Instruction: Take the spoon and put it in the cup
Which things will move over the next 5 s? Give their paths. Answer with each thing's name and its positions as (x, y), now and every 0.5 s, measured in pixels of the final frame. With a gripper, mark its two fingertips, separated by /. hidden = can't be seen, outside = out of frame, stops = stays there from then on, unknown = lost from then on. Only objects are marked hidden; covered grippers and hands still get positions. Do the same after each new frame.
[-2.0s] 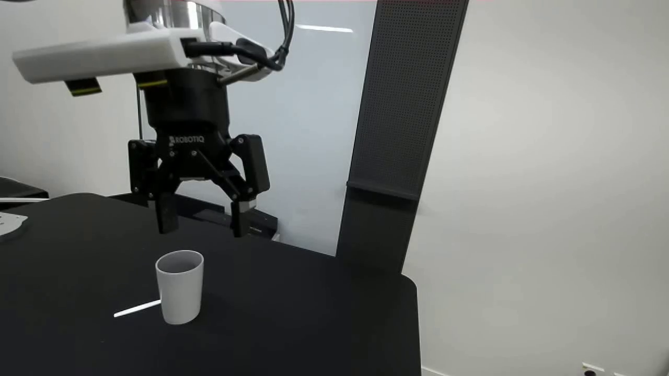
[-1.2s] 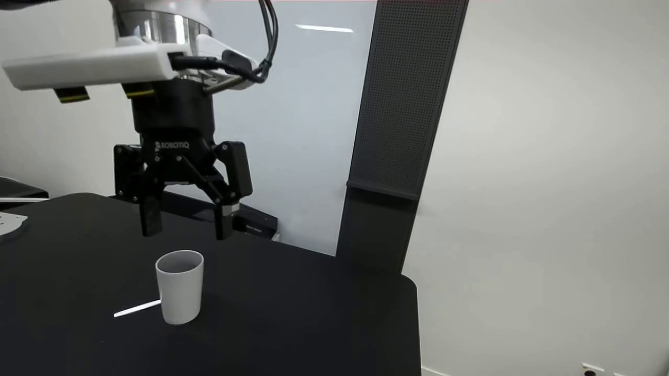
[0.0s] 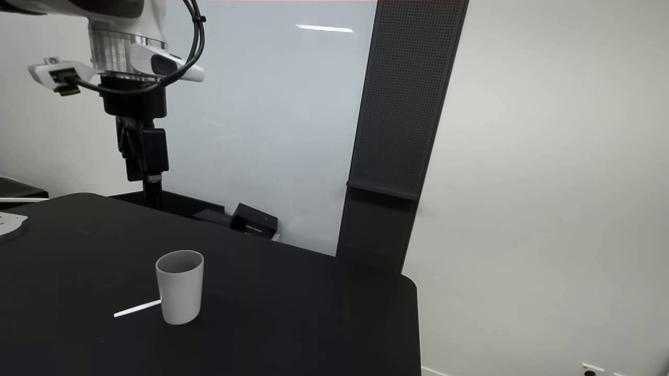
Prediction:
light grey cup: (180, 287) (180, 287) (180, 287) (180, 287) (180, 287) (180, 287) (180, 287) (180, 287) (182, 287) (190, 287) (194, 287)
gripper: (154, 196)/(138, 181) (147, 199)/(144, 181) (149, 208)/(147, 189) (150, 222)/(147, 203) (148, 224)/(142, 204) (148, 224)/(142, 205) (154, 240)/(149, 220) (157, 256)/(153, 235) (154, 273)/(149, 252) (162, 276)/(157, 255) (155, 266)/(148, 249)

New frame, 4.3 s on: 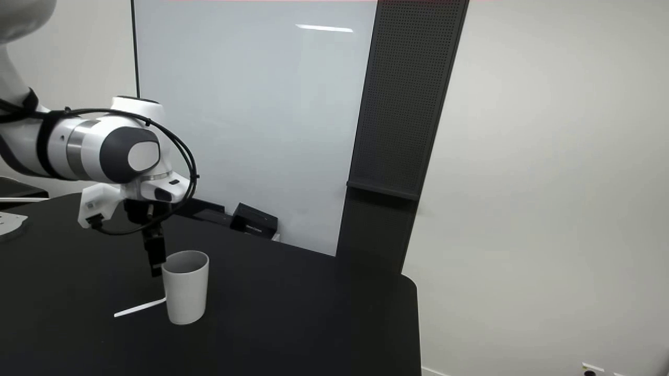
gripper: (158, 274)/(153, 253) (166, 276)/(160, 256) (145, 252)/(139, 237) (160, 264)/(164, 246) (164, 278)/(171, 259) (166, 286)/(175, 266) (164, 290)/(170, 270) stops

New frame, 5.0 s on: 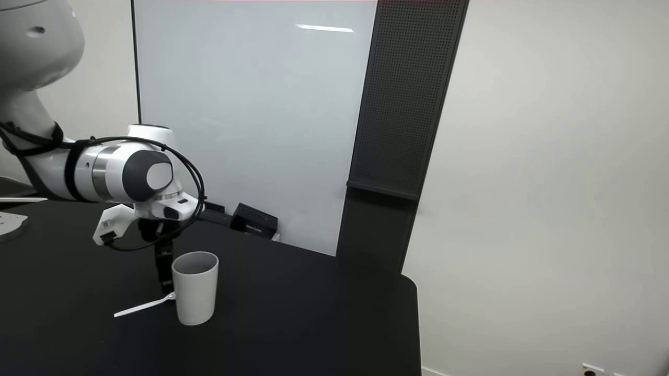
white plastic spoon: (148, 305) (148, 305) (151, 305) (154, 305) (142, 301) (134, 287) (136, 263) (147, 239) (169, 222) (197, 218) (207, 223)
gripper: (168, 291)/(167, 271) (168, 295)/(166, 275) (169, 299)/(169, 277) (169, 300)/(169, 281) (169, 293)/(169, 287) (164, 291)/(164, 288) (161, 261)/(161, 258) (179, 229)/(178, 228) (197, 210)/(196, 209) (224, 200)/(223, 199) (234, 199)/(233, 198)

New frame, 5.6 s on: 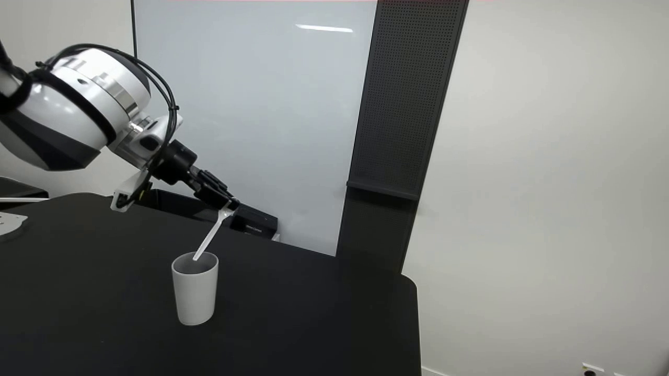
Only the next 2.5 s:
white plastic spoon: (214, 231) (210, 241) (202, 265) (192, 283) stops
gripper: (237, 209)/(237, 207) (233, 220)/(233, 217) (226, 244)/(226, 242) (223, 261)/(223, 251) (214, 245)/(214, 229) (205, 237)/(194, 231)

